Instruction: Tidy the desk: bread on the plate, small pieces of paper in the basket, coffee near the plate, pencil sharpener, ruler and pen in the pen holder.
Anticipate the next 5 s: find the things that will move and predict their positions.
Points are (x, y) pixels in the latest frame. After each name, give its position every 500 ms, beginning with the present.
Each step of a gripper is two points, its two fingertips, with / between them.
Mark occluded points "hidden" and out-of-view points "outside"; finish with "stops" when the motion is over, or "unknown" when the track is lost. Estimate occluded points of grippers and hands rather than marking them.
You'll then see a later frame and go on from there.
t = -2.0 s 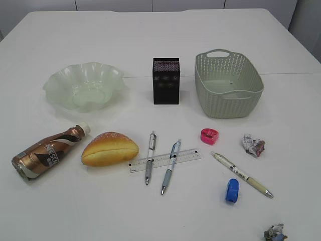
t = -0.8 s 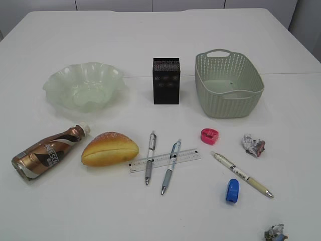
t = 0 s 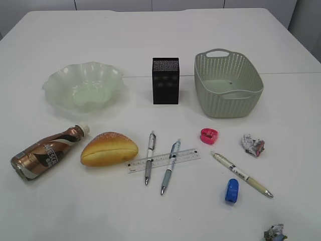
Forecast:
golden bread roll: (110, 150) (110, 150) (110, 150) (110, 150) (110, 150) (110, 150) (110, 150) (110, 151) (111, 151) (110, 136) (108, 120)
robot's left gripper: outside (34, 41)/(56, 46) (91, 83)/(101, 96) (100, 103)/(112, 119) (104, 122)/(116, 137) (106, 136)/(117, 152) (106, 141)/(117, 156) (108, 145)/(115, 155) (106, 145)/(112, 150) (105, 138)/(112, 142) (109, 127)/(117, 129)

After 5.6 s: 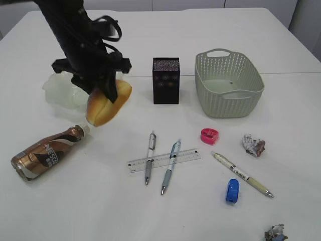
golden bread roll: (107, 102) (79, 65) (60, 41) (70, 58) (79, 76) (84, 82) (89, 85) stops
robot's left gripper: (101, 96)/(110, 96) (51, 63)/(61, 62) (58, 30)/(67, 30) (77, 66)/(85, 66) (78, 76)/(87, 77) (75, 74)/(95, 74) (72, 76)/(96, 77) (65, 60)/(91, 61) (55, 45)/(80, 44) (19, 22)/(49, 22) outside
robot's right gripper: outside outside outside outside outside outside outside outside outside outside (302, 109)/outside

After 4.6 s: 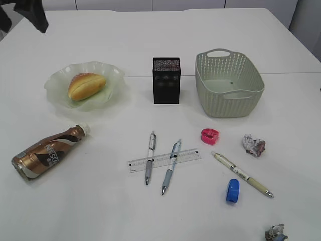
crumpled white and red paper: (253, 145) (253, 145) (253, 145) (253, 145) (253, 145) (253, 145) (253, 145) (253, 145) hidden hidden (250, 151)
robot's left gripper: (12, 26)/(43, 26) outside outside outside outside stops
robot's right gripper: outside (295, 108)/outside (278, 105)/(306, 108) (276, 124)/(303, 124) (251, 149)/(275, 147) (243, 146)/(267, 144) (242, 149)/(264, 147) (241, 147)/(263, 145) (240, 149)/(263, 147) (243, 148)/(259, 146) (251, 147)/(252, 147)

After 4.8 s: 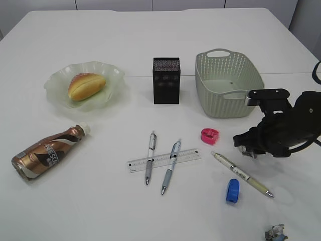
crumpled white and red paper: (249, 149) (252, 153) (263, 155) (270, 115) (256, 53) (242, 48) (231, 60) (222, 63) hidden hidden hidden
robot's right gripper: (248, 147)/(255, 147) (253, 151)/(253, 151) (265, 158)/(265, 158) (276, 104)/(276, 104) (261, 37)/(262, 37) (245, 47)/(246, 46) (234, 62)/(237, 62) (222, 62)/(244, 60) (224, 68)/(247, 67) (229, 51)/(252, 52) (239, 78)/(264, 78)

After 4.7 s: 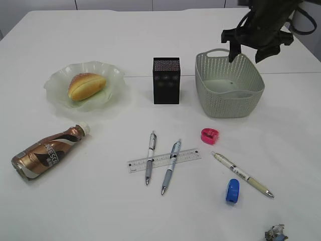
robot's right gripper: (233, 60)/(256, 61) (240, 77)/(265, 77) (245, 46)/(271, 47) (272, 9)/(298, 14) outside outside (289, 210)/(319, 211) (277, 220)/(307, 221) (266, 228)/(295, 231) (266, 234)/(295, 236) (265, 236)/(293, 237)

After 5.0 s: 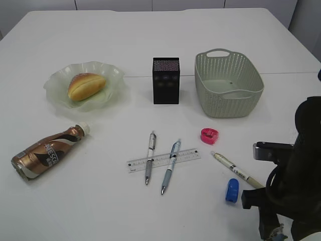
crumpled grey and blue paper: (275, 234) (275, 234) (275, 234) (275, 234) (275, 234) (275, 234) (276, 234) (276, 235) (277, 236) (278, 236) (280, 214)
robot's right gripper: (265, 236)/(293, 238) (266, 237)/(294, 237) (266, 236)/(293, 236) (266, 239)/(293, 240) (264, 237)/(292, 238) (262, 235)/(289, 236) (264, 235)/(289, 237) (270, 236)/(284, 236) (273, 235)/(279, 235) (279, 237)/(279, 237) (281, 214)/(281, 214)

